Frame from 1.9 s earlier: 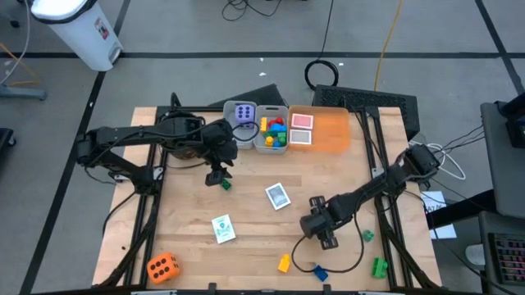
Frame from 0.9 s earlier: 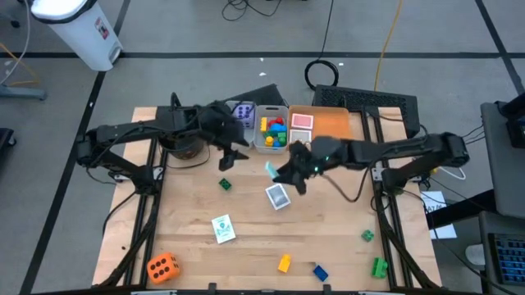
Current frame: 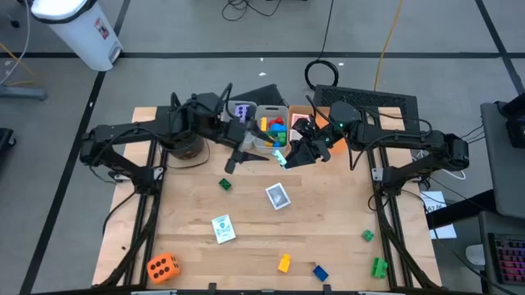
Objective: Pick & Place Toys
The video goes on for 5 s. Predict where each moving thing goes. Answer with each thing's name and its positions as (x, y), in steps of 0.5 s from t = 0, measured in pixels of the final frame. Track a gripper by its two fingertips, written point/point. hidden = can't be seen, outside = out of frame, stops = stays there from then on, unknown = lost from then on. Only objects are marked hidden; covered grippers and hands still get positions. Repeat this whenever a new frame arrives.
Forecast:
light blue toy block: (280, 158) (280, 159) (280, 158) (278, 154) (273, 139) (270, 125) (273, 119) (281, 121) (281, 119) stops
robot's left gripper: (275, 143)/(269, 160) (283, 151)/(275, 166) (281, 159)/(279, 163) (277, 156)/(275, 159) (268, 136)/(267, 138) (268, 121)/(267, 122) (272, 117)/(272, 118) (279, 117)/(279, 117) (279, 113)/(279, 113) stops
robot's right gripper: (286, 166)/(282, 165) (287, 167)/(283, 166) (288, 166)/(283, 165) (287, 163)/(282, 162) (291, 135)/(282, 133) (276, 118)/(275, 108) (272, 123)/(280, 109) (275, 122)/(283, 109) stops

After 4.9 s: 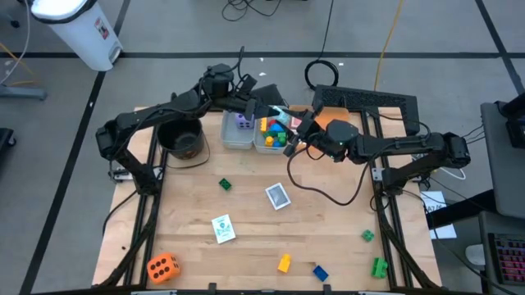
light blue toy block: (281, 115) (281, 114) (281, 113) (281, 111) (281, 109) (279, 118) (277, 128) (276, 133) (276, 137) stops
robot's left gripper: (279, 113)/(279, 113) (279, 113)/(279, 113) (278, 110)/(278, 111) (278, 109)/(279, 110) (280, 100)/(280, 103) (280, 91)/(280, 100) (282, 109)/(280, 122) (279, 124)/(278, 139) (280, 130)/(280, 143) (276, 132)/(276, 145) (276, 135)/(275, 143)
robot's right gripper: (276, 120)/(282, 110) (276, 122)/(282, 113) (279, 120)/(284, 111) (279, 118)/(284, 111) (279, 114)/(285, 107) (277, 119)/(282, 111) (275, 135)/(277, 128) (278, 139)/(279, 133) (278, 143)/(279, 136) stops

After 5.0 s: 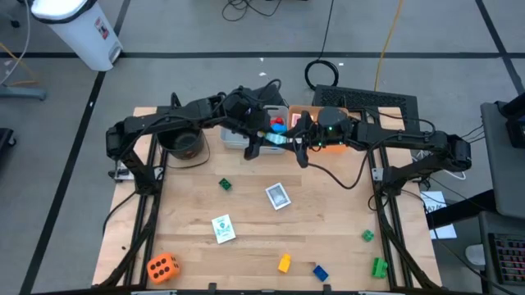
light blue toy block: (276, 138) (276, 133) (274, 121) (274, 111) (275, 117) (273, 119) (271, 119) (268, 121) stops
robot's left gripper: (276, 135)/(275, 143) (276, 134)/(276, 142) (276, 111)/(278, 117) (270, 110)/(274, 114) (272, 119)/(277, 122) (268, 118)/(274, 120) (269, 120)/(276, 122) (270, 119)/(281, 122) (274, 107)/(282, 111) (288, 111)/(291, 114) (269, 147)/(273, 154)
robot's right gripper: (278, 144)/(279, 137) (278, 141)/(280, 132) (295, 118)/(299, 106) (299, 121)/(303, 110) (297, 124)/(302, 113) (299, 129)/(304, 117) (300, 131)/(305, 118) (302, 133)/(306, 120) (303, 134)/(306, 121) (300, 131)/(305, 118) (296, 136)/(299, 125)

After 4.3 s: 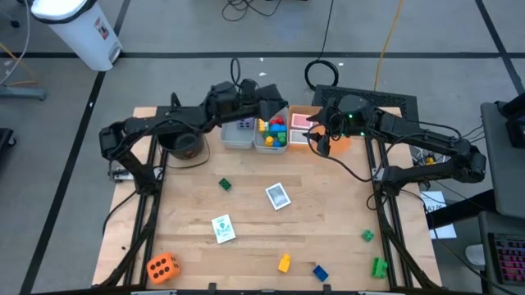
robot's left gripper: (282, 100)/(288, 102) (281, 133)/(285, 138) (245, 162)/(249, 172) (223, 173)/(224, 187) (215, 169)/(217, 184) (211, 162)/(214, 177) stops
robot's right gripper: (302, 133)/(306, 120) (299, 132)/(303, 121) (286, 143)/(290, 133) (261, 172)/(268, 160) (261, 184)/(272, 178) (265, 188)/(275, 181) (264, 189)/(275, 181) (262, 191)/(277, 180) (264, 196)/(281, 187) (270, 196)/(287, 188) (269, 197)/(285, 188)

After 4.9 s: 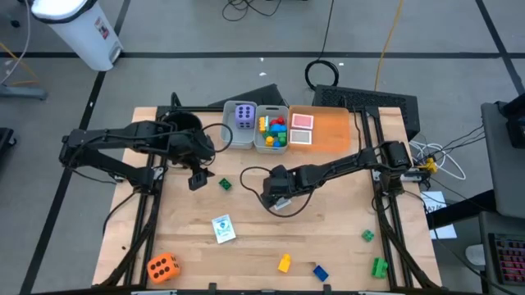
blue-backed card deck: (279, 196) (280, 196) (280, 195) (283, 193) (285, 191) (285, 191) (284, 189) (274, 174) (268, 174) (264, 178) (262, 179)
robot's left gripper: (211, 160)/(214, 175) (211, 157)/(215, 173) (211, 157)/(215, 173) (211, 157)/(215, 173) (211, 157)/(215, 173) (211, 157)/(215, 173) (211, 157)/(215, 173) (212, 157)/(215, 172) (227, 151)/(228, 168) (247, 147)/(244, 165) (249, 149)/(244, 167)
robot's right gripper: (268, 197)/(285, 188) (268, 198)/(284, 188) (271, 199)/(287, 189) (279, 197)/(294, 185) (278, 197)/(292, 185) (280, 196)/(291, 186) (278, 195)/(290, 184) (266, 183)/(277, 173) (259, 169)/(269, 159) (257, 180)/(262, 169) (259, 183)/(261, 173)

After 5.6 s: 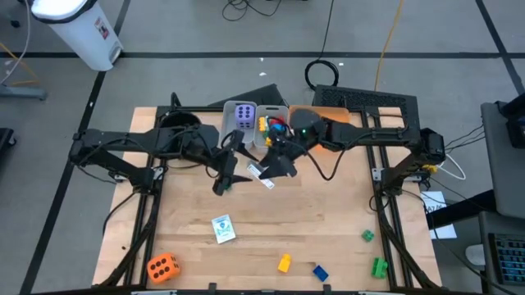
blue-backed card deck: (261, 176) (261, 175) (261, 176) (261, 176) (255, 165) (248, 146) (255, 138) (258, 131) stops
robot's left gripper: (259, 161)/(253, 180) (262, 164)/(255, 182) (260, 170)/(256, 178) (258, 172)/(256, 178) (252, 159)/(250, 165) (245, 147)/(244, 152) (250, 137)/(250, 141) (253, 131)/(252, 135) stops
robot's right gripper: (260, 177)/(257, 168) (260, 175)/(255, 168) (260, 176)/(255, 168) (260, 172)/(254, 164) (265, 150)/(257, 145) (260, 133)/(262, 119) (259, 143)/(263, 126) (259, 142)/(263, 126) (259, 138)/(262, 128) stops

